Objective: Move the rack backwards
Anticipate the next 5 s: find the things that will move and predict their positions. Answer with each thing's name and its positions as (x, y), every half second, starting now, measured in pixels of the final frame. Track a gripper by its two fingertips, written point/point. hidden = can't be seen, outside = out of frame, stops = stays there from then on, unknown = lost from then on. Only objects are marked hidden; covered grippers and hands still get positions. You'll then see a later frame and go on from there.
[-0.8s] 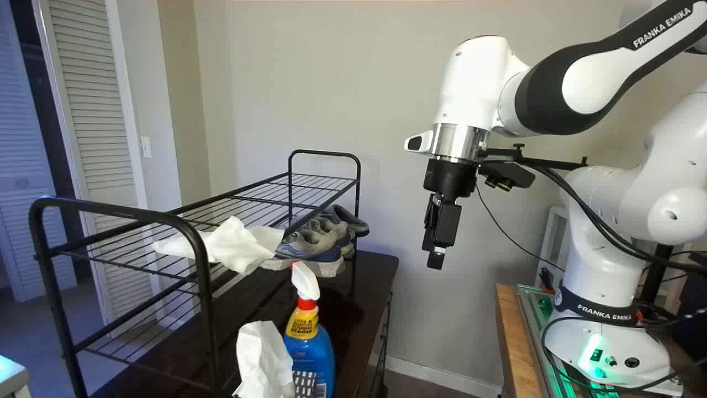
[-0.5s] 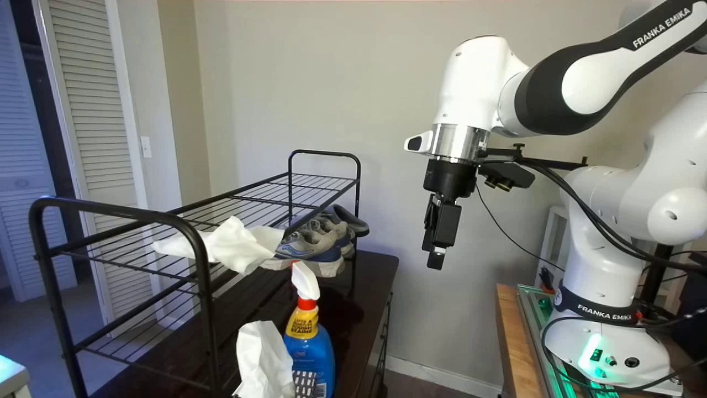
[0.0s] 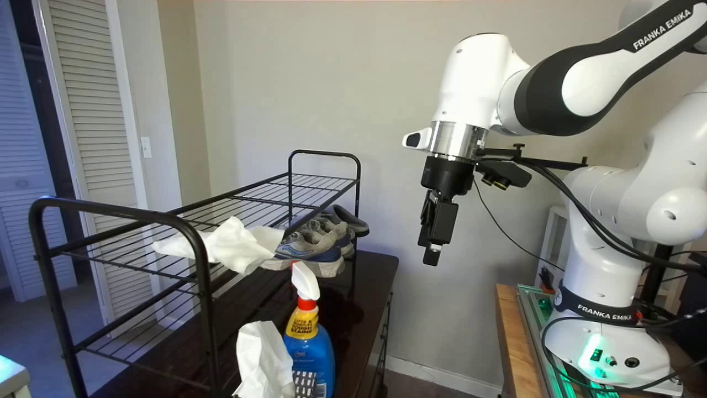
gripper: (423, 246)/(428, 263) (358, 192)/(360, 214) (293, 166)/(301, 190) (276, 168)/(288, 193) (257, 156)/(281, 183) (252, 163)/(286, 185) (253, 167)/(289, 184) (257, 185)/(293, 199) (258, 195)/(293, 209) (247, 195)/(282, 213) (246, 196)/(280, 215)

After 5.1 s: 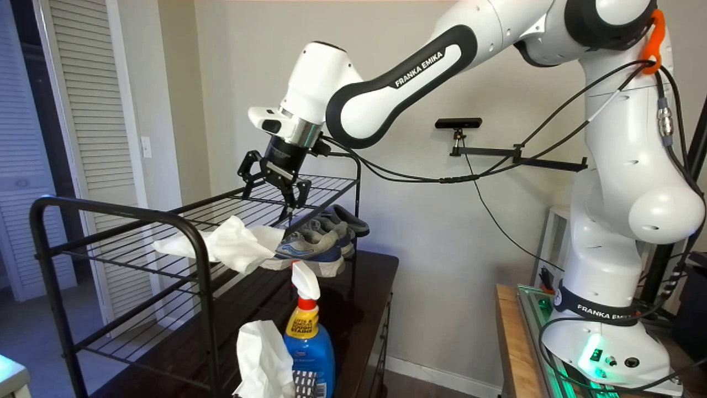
black metal shoe rack: (208, 269) (208, 269) (208, 269) (208, 269) (208, 269) (208, 269) (207, 269) (206, 269) (192, 267) stops
white tissue: (226, 243) (226, 243) (226, 243) (226, 243) (226, 243) (226, 243) (226, 243) (225, 243) (207, 243) stops
gripper: (246, 198)/(280, 217) (249, 202)/(282, 221) (246, 202)/(281, 220) (241, 206)/(276, 220) (240, 217)/(275, 230) (243, 220)/(265, 229) (243, 220)/(264, 229) (243, 219)/(263, 229) (232, 218)/(252, 229) (231, 218)/(250, 229) (222, 202)/(251, 220)

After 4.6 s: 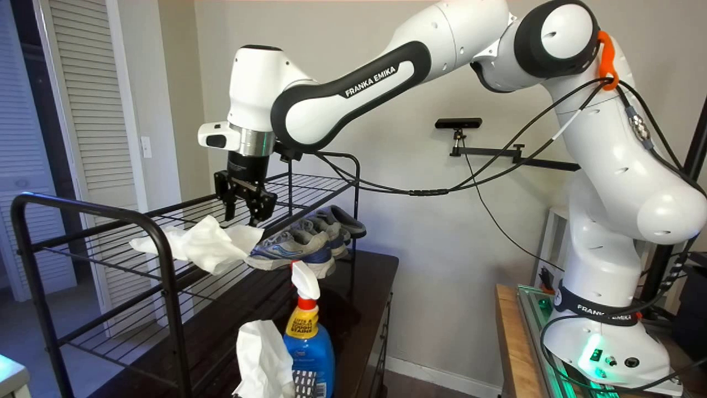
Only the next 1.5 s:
gripper: (231, 218)/(250, 229) (221, 198)/(249, 215) (228, 157)/(252, 179) (270, 126)/(290, 149)

